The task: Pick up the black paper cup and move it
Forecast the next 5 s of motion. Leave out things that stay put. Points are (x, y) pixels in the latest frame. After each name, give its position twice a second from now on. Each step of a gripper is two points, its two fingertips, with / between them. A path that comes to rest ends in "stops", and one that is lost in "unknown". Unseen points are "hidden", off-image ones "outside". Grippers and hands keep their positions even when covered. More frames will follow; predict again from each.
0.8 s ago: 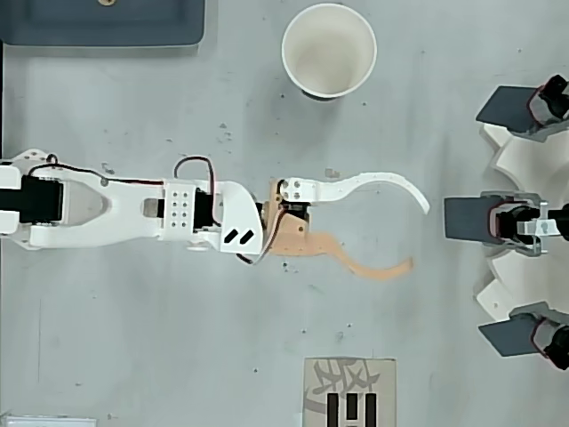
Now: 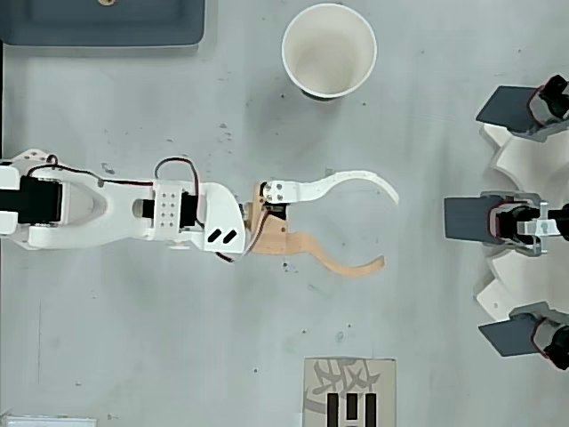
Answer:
gripper: (363, 229)/(364, 211) (344, 228)/(345, 207) (306, 225)/(308, 191) (280, 223)/(283, 169) (264, 219)/(266, 149) (257, 147)/(239, 74) (273, 126)/(250, 54) (300, 104)/(274, 33) (327, 94)/(301, 24) (337, 81)/(310, 12) (339, 74)/(315, 14)

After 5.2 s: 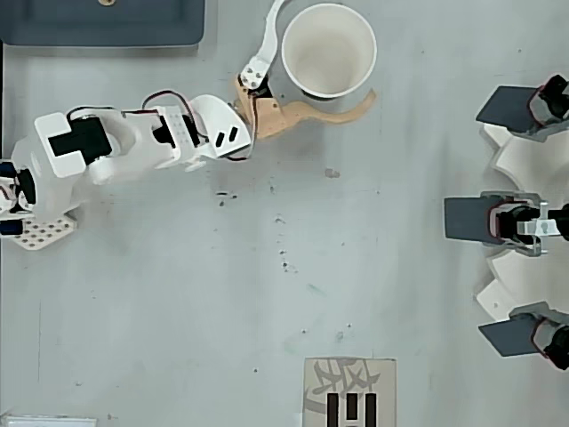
black paper cup with white interior: (328, 53) (334, 56) (340, 67) (337, 72) (322, 89) (302, 117) (291, 144) (290, 174) (297, 201) (335, 213) (361, 223)
gripper: (341, 74)/(321, 23) (347, 70)/(334, 39) (347, 71)/(341, 58) (345, 71)/(340, 60) (335, 97)/(331, 86) (315, 120)/(312, 109) (289, 145)/(286, 133) (285, 182)/(283, 171) (299, 203)/(299, 192) (336, 217)/(337, 206) (368, 226)/(369, 215)

